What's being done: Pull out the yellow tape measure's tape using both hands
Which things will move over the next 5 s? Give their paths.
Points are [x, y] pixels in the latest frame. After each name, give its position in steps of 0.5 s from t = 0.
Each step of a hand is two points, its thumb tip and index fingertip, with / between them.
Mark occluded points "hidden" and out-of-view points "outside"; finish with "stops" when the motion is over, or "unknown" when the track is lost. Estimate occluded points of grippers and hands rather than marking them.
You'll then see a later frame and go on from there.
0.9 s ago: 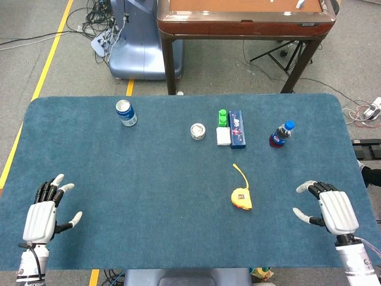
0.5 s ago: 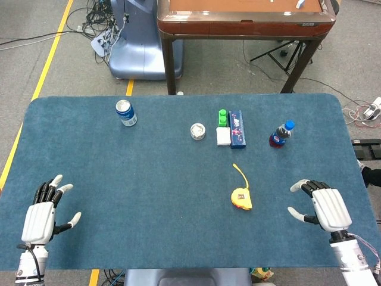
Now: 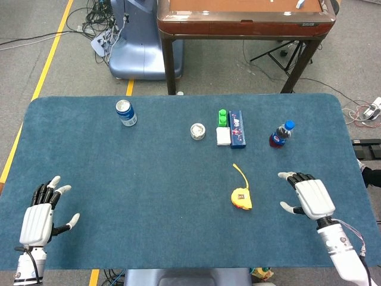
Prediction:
yellow tape measure: [241, 198] [241, 198] [239, 197] [230, 192] [227, 189] [227, 189] [215, 185] [190, 174] [167, 173] [165, 167] [162, 167]
left hand: [79, 214]/[70, 187] [77, 214]/[68, 187] [74, 214]/[66, 188] [71, 215]/[63, 188] [71, 216]/[62, 189] [71, 216]/[63, 189] [81, 206]/[75, 178] [104, 186]/[92, 150] [126, 178]/[113, 141] [136, 178]/[124, 142] [141, 176]/[129, 141]
right hand: [281, 203]/[279, 175] [266, 202]/[259, 169] [249, 204]/[240, 173] [230, 202]/[221, 171] [228, 200]/[219, 170] [229, 199]/[222, 176] [217, 195]/[211, 172] [191, 185]/[188, 160] [168, 184]/[166, 159] [166, 178]/[164, 153] [163, 177]/[162, 153]

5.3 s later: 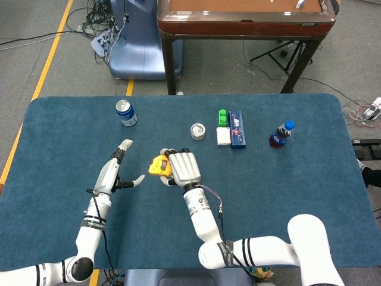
yellow tape measure: [161, 166] [157, 166] [156, 167] [157, 168] [159, 170] [160, 170] [161, 170] [162, 168] [164, 167] [172, 169] [190, 175]
left hand: [144, 176]/[132, 141] [146, 175]/[133, 141] [146, 175]/[133, 141] [144, 173]/[130, 140] [138, 171]/[123, 140] [132, 169]/[121, 143] [127, 167]/[121, 147] [124, 164]/[126, 159] [122, 164]/[125, 163] [120, 165]/[124, 164] [115, 167]/[118, 165]
right hand: [161, 177]/[161, 153] [157, 177]/[158, 153] [155, 177]/[156, 154] [157, 179]/[158, 155] [160, 180]/[159, 157] [161, 181]/[161, 157] [162, 181]/[161, 157] [164, 179]/[163, 155] [166, 178]/[166, 154] [173, 179]/[173, 156] [192, 184]/[190, 162]

